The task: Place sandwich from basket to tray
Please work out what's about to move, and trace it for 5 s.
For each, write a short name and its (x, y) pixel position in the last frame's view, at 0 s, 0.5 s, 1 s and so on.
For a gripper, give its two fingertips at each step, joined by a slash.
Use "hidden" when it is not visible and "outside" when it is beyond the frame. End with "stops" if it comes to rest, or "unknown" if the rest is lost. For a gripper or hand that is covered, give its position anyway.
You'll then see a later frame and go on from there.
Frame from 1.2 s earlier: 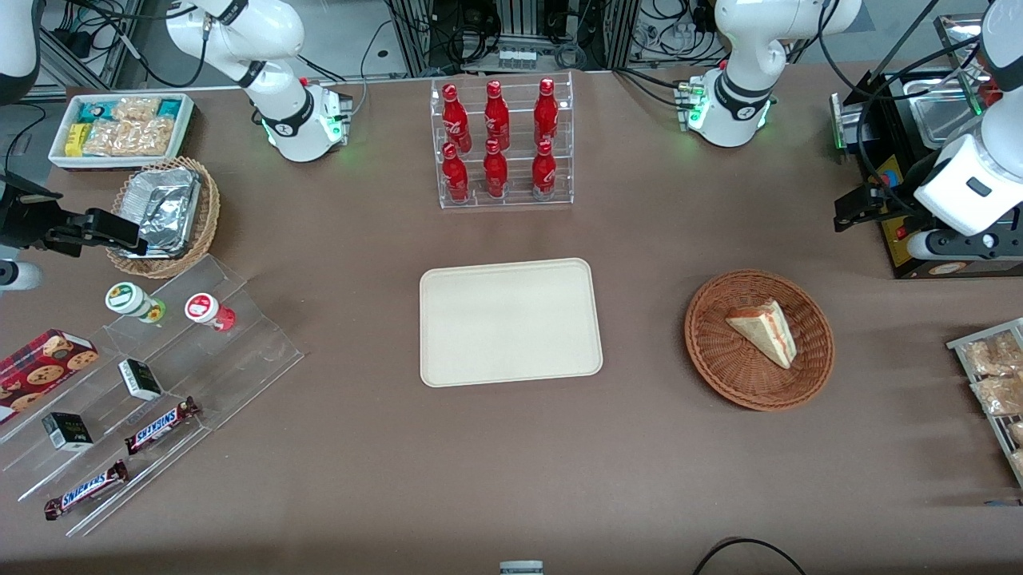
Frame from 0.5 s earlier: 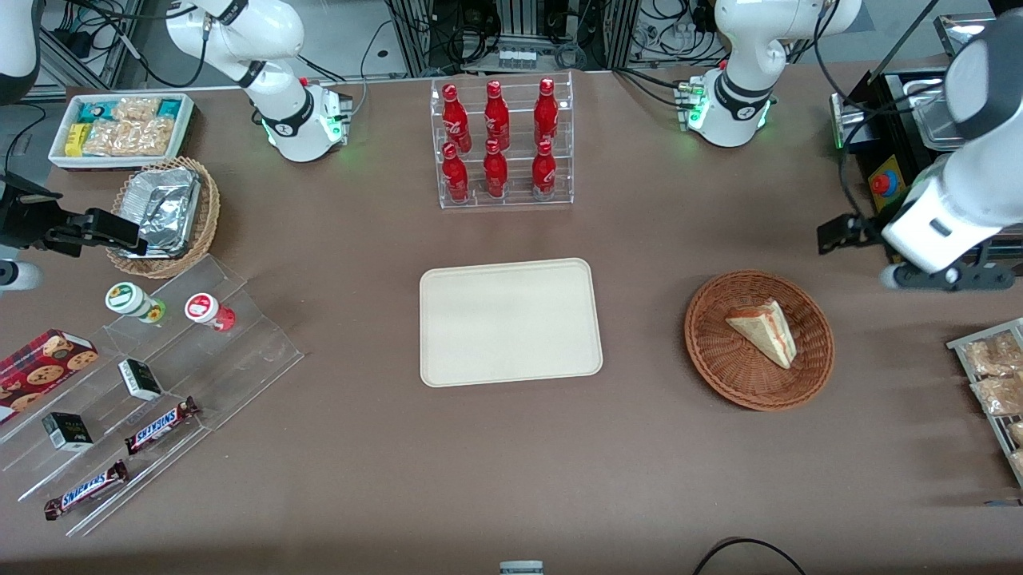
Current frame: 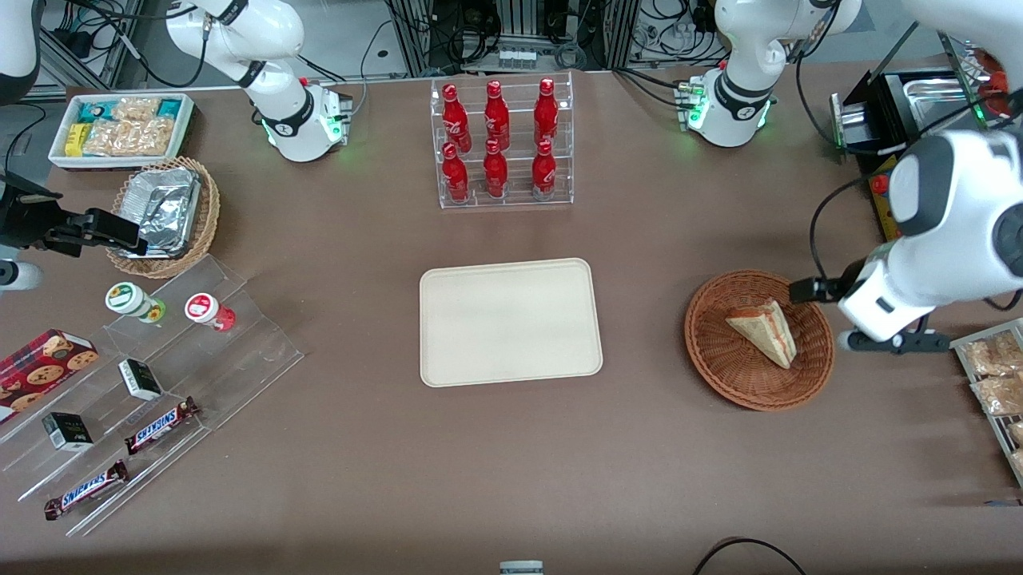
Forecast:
triangular sandwich: (766, 331) (766, 331) (766, 331) (766, 331) (766, 331) (766, 331) (766, 331) (765, 331) (761, 332) (665, 330) (566, 326)
gripper: (796, 299)/(851, 299) (785, 328)/(836, 327) (783, 345)/(826, 326) (764, 348)/(800, 323) (760, 332)/(794, 307) (758, 330)/(790, 303) (755, 329)/(784, 303) (762, 320)/(773, 310) (762, 316)/(768, 311) (664, 307)/(671, 305) (560, 300)/(567, 299)

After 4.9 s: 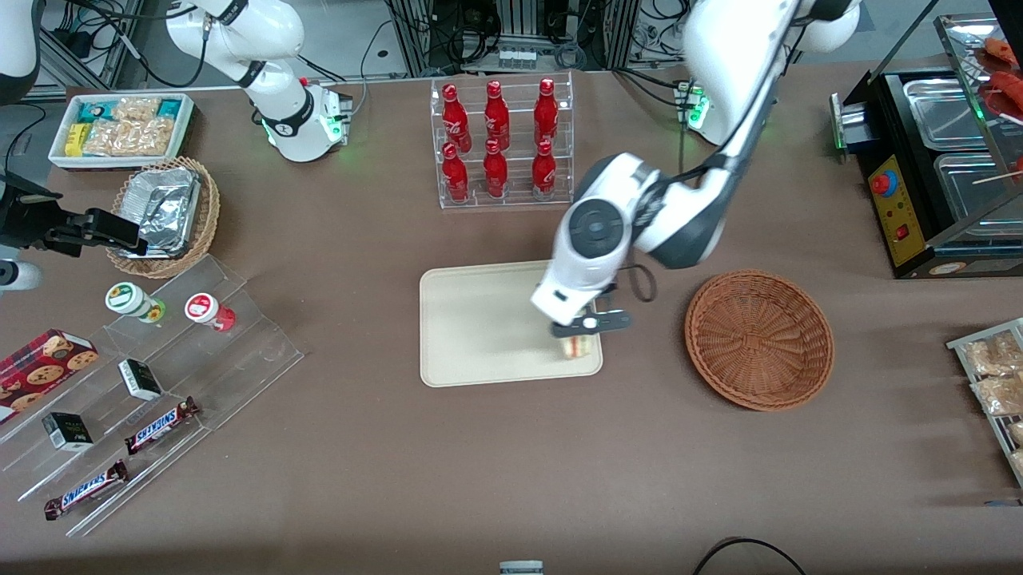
triangular sandwich: (572, 326) (519, 326) stops
gripper: (569, 300)/(577, 298) (519, 307)/(526, 306) (518, 305)/(525, 305) (517, 301)/(524, 301) (519, 301)/(526, 301) (517, 302)/(527, 301) (502, 305)/(540, 300) (496, 288)/(544, 283) (562, 277)/(615, 280) (669, 306)/(725, 306) (779, 288)/(835, 286)

